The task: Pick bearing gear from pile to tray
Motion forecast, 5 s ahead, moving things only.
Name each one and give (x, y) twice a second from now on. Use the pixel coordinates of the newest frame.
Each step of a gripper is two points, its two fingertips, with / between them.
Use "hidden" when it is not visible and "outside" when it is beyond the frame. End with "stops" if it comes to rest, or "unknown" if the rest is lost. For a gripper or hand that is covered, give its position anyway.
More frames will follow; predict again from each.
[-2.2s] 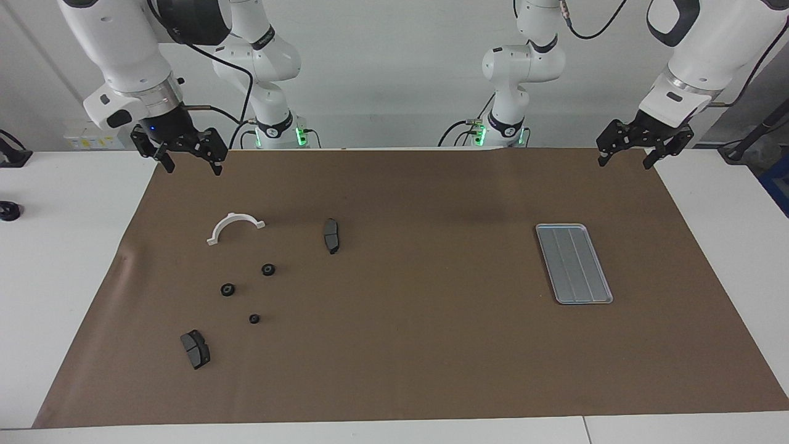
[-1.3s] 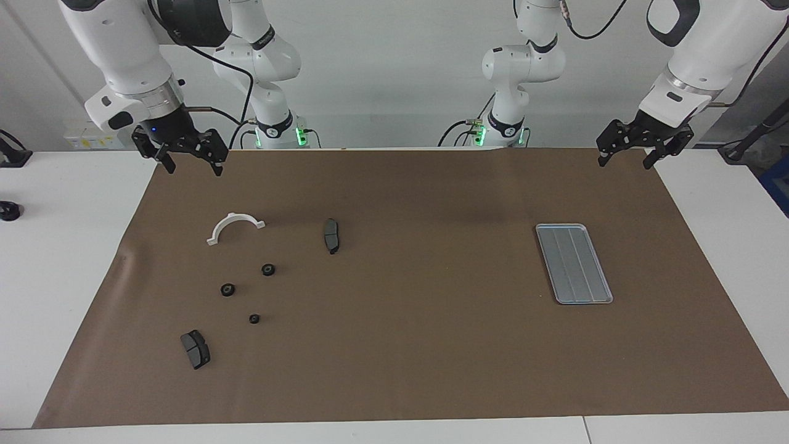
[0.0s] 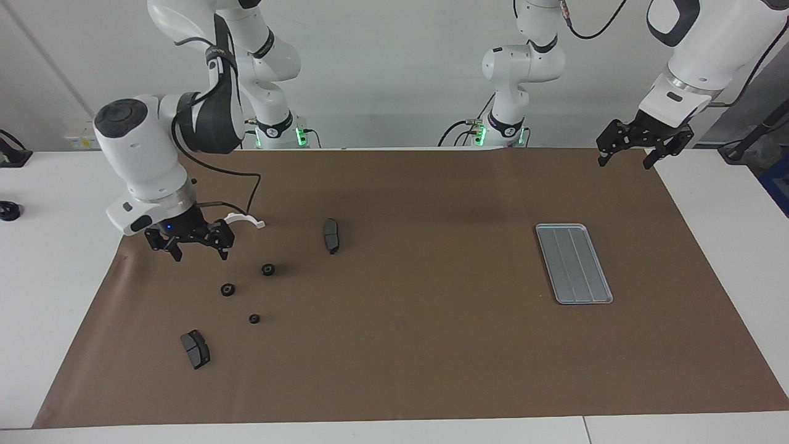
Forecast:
black bearing gear: (228, 290) (228, 290) (228, 290) (228, 290) (228, 290) (230, 289) (258, 285) (376, 276) (398, 281) (407, 285) (407, 285)
robot's right gripper: (180, 258)/(223, 257) (201, 287)/(238, 283) (211, 290)/(246, 285) (218, 293)/(241, 289) (221, 293)/(236, 291) (223, 293)/(236, 291) (276, 283)/(290, 283) (370, 278)/(383, 279) (399, 287)/(412, 288) (394, 284)/(418, 286) (329, 283)/(366, 288)

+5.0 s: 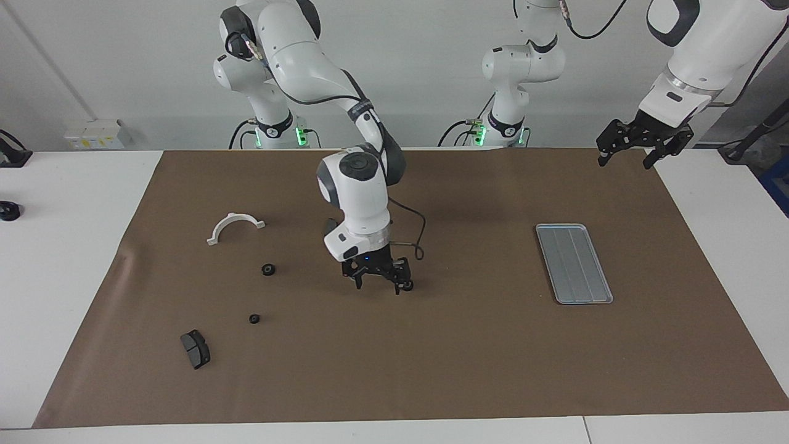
black bearing gear: (407, 285) (407, 285) (407, 285) (407, 285) (407, 285) (407, 285) (407, 285) (407, 285) (407, 285) (409, 284) (432, 279)
black bearing gear: (268, 269) (268, 269) (268, 269) (268, 269) (268, 269) (268, 269) (267, 270) (268, 271) (271, 270) (273, 270) (287, 269)
robot's left gripper: (605, 162)/(647, 164) (605, 162)/(647, 164) (604, 162)/(646, 164) (579, 174)/(623, 177) (487, 216)/(527, 219) (427, 241)/(464, 244) (395, 261)/(429, 266) (391, 275)/(425, 280) (393, 283)/(426, 287) (403, 289)/(418, 290) (426, 280)/(439, 280)
robot's right gripper: (325, 282)/(362, 287) (244, 272)/(283, 267) (241, 270)/(276, 262) (248, 270)/(280, 262) (255, 271)/(278, 265) (261, 271)/(274, 267) (262, 270)/(275, 268) (257, 271)/(270, 270) (263, 269)/(277, 268) (268, 269)/(281, 268) (273, 269)/(287, 268)

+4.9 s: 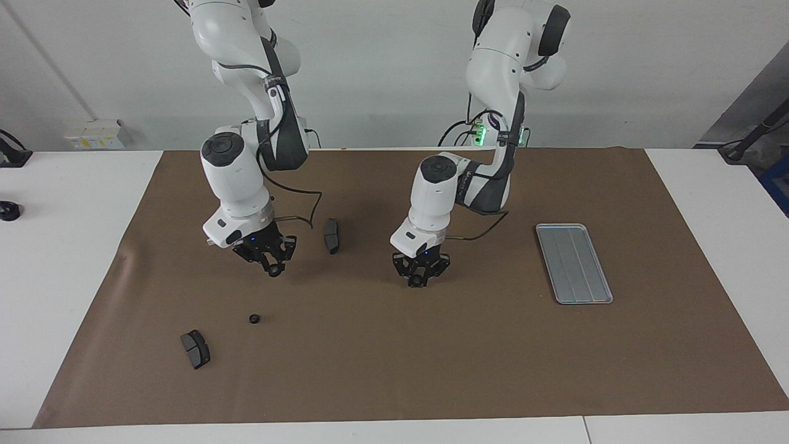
black bearing gear: (417, 281) (481, 271) (563, 265) (572, 253) (573, 246) stops
black bearing gear: (275, 270) (327, 266) (409, 277) (413, 281) stops
robot's left gripper: (415, 283)/(428, 283) (495, 272)/(508, 269) (564, 270)/(575, 266) (569, 254)/(579, 250) (576, 248)/(587, 244) (573, 247)/(601, 240) (532, 256)/(565, 254) (461, 272)/(492, 271) (422, 296)/(452, 295) (407, 289)/(435, 290) (403, 285)/(430, 286)
robot's right gripper: (268, 269)/(282, 268) (336, 265)/(350, 264) (405, 278)/(417, 278) (401, 281)/(424, 281) (327, 281)/(365, 282) (240, 301)/(280, 299) (234, 314)/(272, 311) (245, 315)/(265, 314) (244, 317)/(262, 316) (245, 317)/(262, 316) (247, 317)/(256, 317)

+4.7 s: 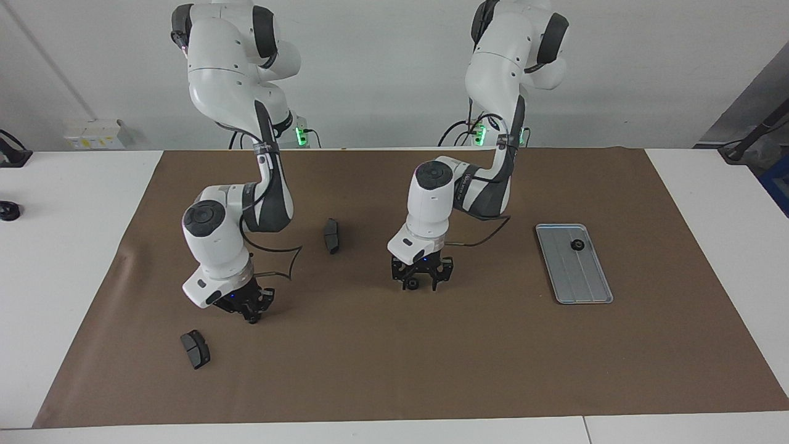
black bearing gear: (412, 284) (412, 284) (412, 284) (413, 284) (420, 283) (462, 278) (531, 276) (576, 278) (590, 279) stops
small black bearing gear: (254, 318) (257, 318) (280, 309) (294, 303) (293, 303) (321, 298) (385, 289) (415, 291) stops
robot's left gripper: (405, 288)/(432, 289) (404, 283)/(429, 284) (404, 283)/(425, 284) (404, 285)/(425, 285) (412, 285)/(424, 285) (461, 281)/(473, 279) (528, 277)/(539, 273) (584, 280)/(595, 276) (586, 283)/(597, 279) (584, 284)/(606, 278) (550, 281)/(587, 277)
robot's right gripper: (248, 317)/(257, 317) (251, 317)/(260, 317) (267, 306)/(276, 306) (292, 301)/(301, 301) (290, 301)/(298, 302) (310, 299)/(319, 299) (395, 282)/(404, 284) (408, 286)/(426, 289) (353, 290)/(389, 297) (245, 276)/(287, 282) (164, 230)/(209, 234)

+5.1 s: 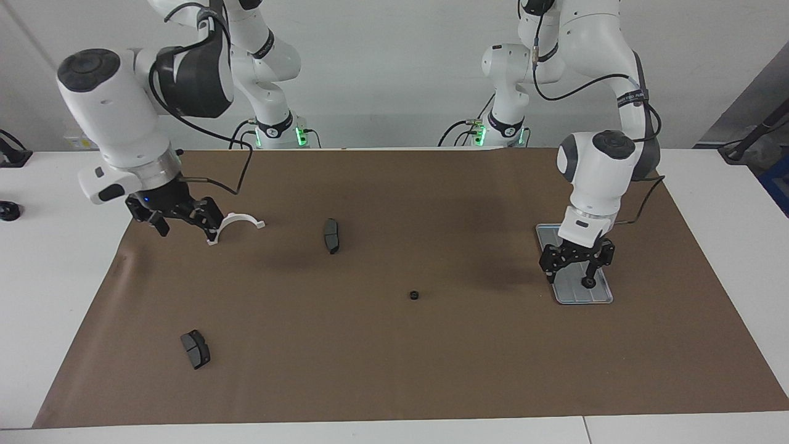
small black bearing gear: (414, 295) (414, 295) (414, 295) (414, 295) (414, 295) (414, 295) (415, 295) (443, 289) (515, 272) (558, 261) (567, 261)
robot's left gripper: (540, 280)/(577, 278) (461, 283)/(500, 283) (421, 291)/(459, 291) (415, 296)/(449, 296) (399, 296)/(428, 296) (402, 296)/(427, 296) (411, 297)/(420, 297) (436, 294)/(445, 292) (515, 271)/(524, 270) (565, 262)/(573, 261) (565, 262)/(572, 261)
robot's right gripper: (158, 217)/(203, 222) (162, 179)/(206, 184) (169, 176)/(212, 179) (174, 176)/(218, 179) stops

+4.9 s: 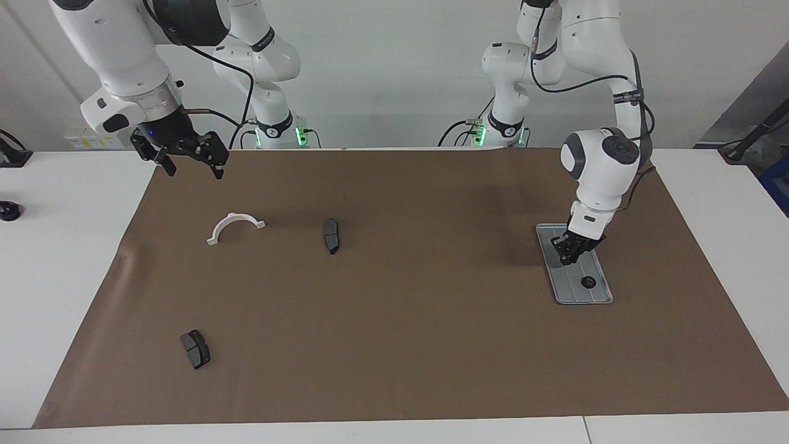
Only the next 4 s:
robot's left gripper: (565, 263)/(573, 261) (566, 263)/(576, 261) (559, 261)/(590, 255) (581, 234)/(620, 233) (619, 201)/(662, 200) (614, 198)/(658, 198) (598, 188)/(642, 190) (600, 169)/(643, 171) (596, 167)/(639, 169)

